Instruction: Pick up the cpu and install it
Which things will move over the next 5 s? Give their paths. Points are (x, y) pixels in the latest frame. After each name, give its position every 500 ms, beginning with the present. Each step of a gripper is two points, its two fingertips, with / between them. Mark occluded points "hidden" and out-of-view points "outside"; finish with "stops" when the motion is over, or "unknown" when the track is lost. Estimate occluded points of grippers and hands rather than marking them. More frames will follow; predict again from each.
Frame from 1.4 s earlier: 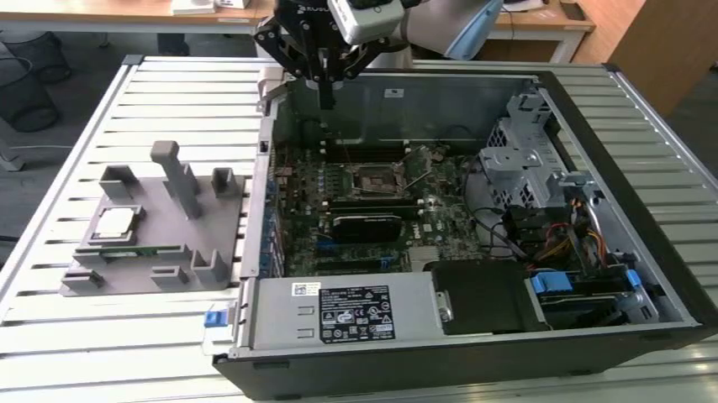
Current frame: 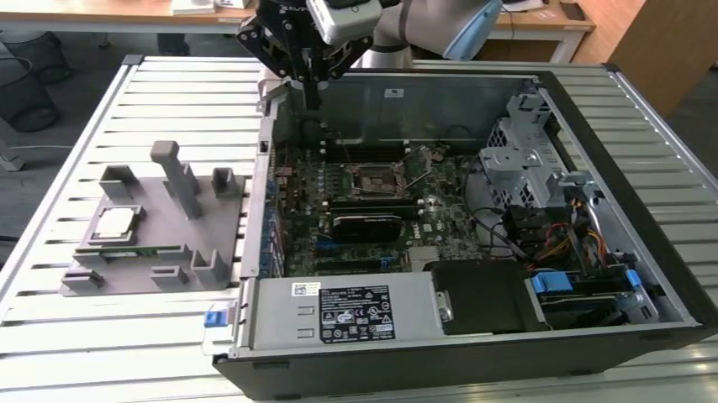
gripper: (315, 111)/(314, 111) (312, 111)/(311, 111) (308, 111)/(308, 111) (305, 111)/(304, 111) (302, 111)/(301, 111) (298, 111)/(298, 111) (294, 111)/(293, 111) (290, 111)/(290, 111) (287, 111)/(286, 111) (283, 111)/(282, 111) (278, 111)/(278, 111)

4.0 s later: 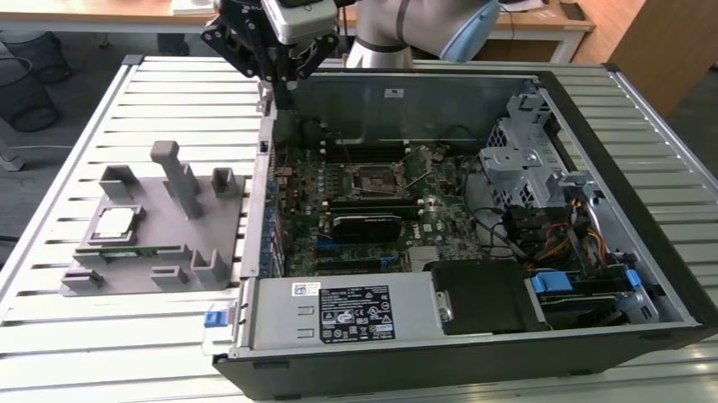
gripper: (287, 111)/(286, 111) (283, 111)/(282, 111) (278, 111)/(278, 111) (273, 111)/(273, 111) (268, 111)/(268, 111) (262, 111)/(261, 111) (256, 111)/(256, 111) (251, 111)/(250, 111) (245, 111)/(245, 111) (241, 111)/(240, 111) (237, 111)/(236, 111)

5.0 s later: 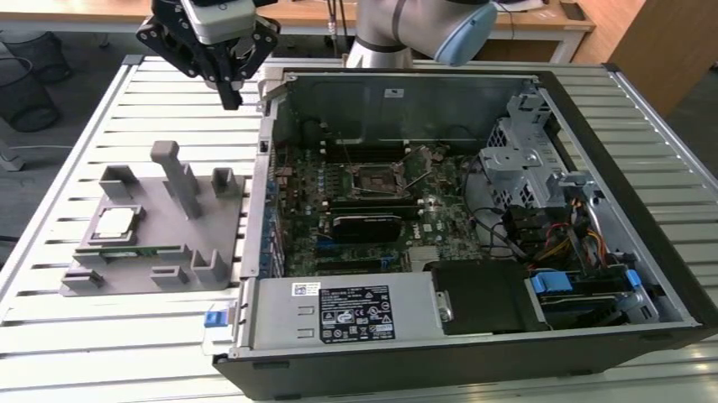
gripper: (237, 111)/(236, 111) (232, 111)/(232, 111) (227, 111)/(227, 111) (221, 111)/(220, 111) (213, 111)/(213, 111) (205, 111)/(204, 111) (197, 111)/(196, 111) (188, 111)/(188, 111) (180, 111)/(180, 111) (171, 112)/(171, 112) (161, 112)/(160, 112)

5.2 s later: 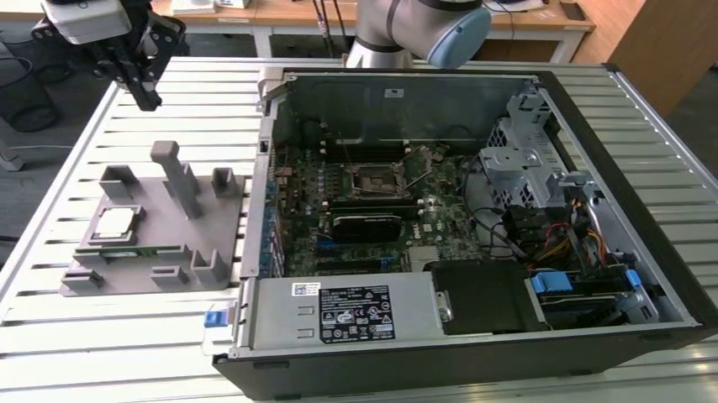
gripper: (155, 112)/(155, 112) (140, 112)/(140, 112) (127, 112)/(127, 112) (119, 113)/(119, 113) (112, 114)/(112, 114) (101, 114)/(100, 114) (89, 115)/(88, 115) (77, 116)/(77, 116) (67, 117)/(67, 117) (58, 117)/(57, 117) (50, 119)/(49, 119)

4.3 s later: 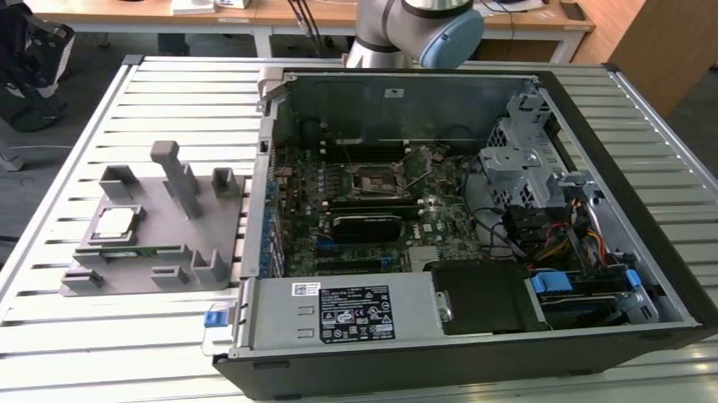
gripper: (62, 117)/(61, 117) (53, 118)/(52, 118) (48, 120)/(48, 120) (50, 124)/(49, 124) (54, 129)/(53, 129) (57, 136)/(56, 136) (66, 143)/(54, 143) (79, 148)/(48, 148) (90, 151)/(42, 152) (96, 156)/(43, 157) (100, 161)/(47, 163)

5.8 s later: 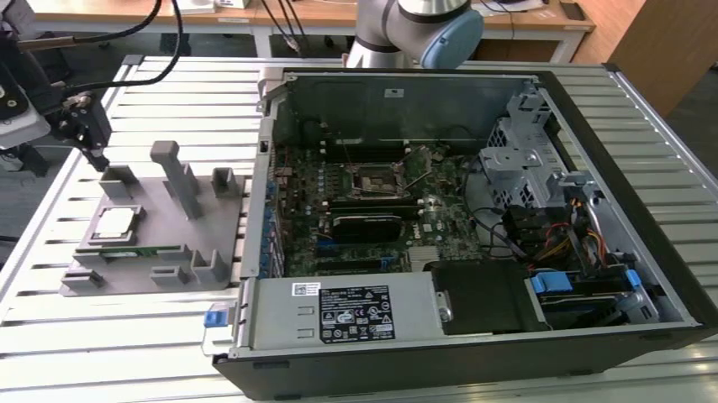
gripper: (104, 171)/(52, 175) (108, 175)/(55, 180) (111, 180)/(60, 184) (114, 184)/(64, 189) (117, 189)/(67, 193) (118, 193)/(69, 198) (120, 198)/(71, 202) (122, 203)/(74, 208) (125, 208)/(78, 212) stops

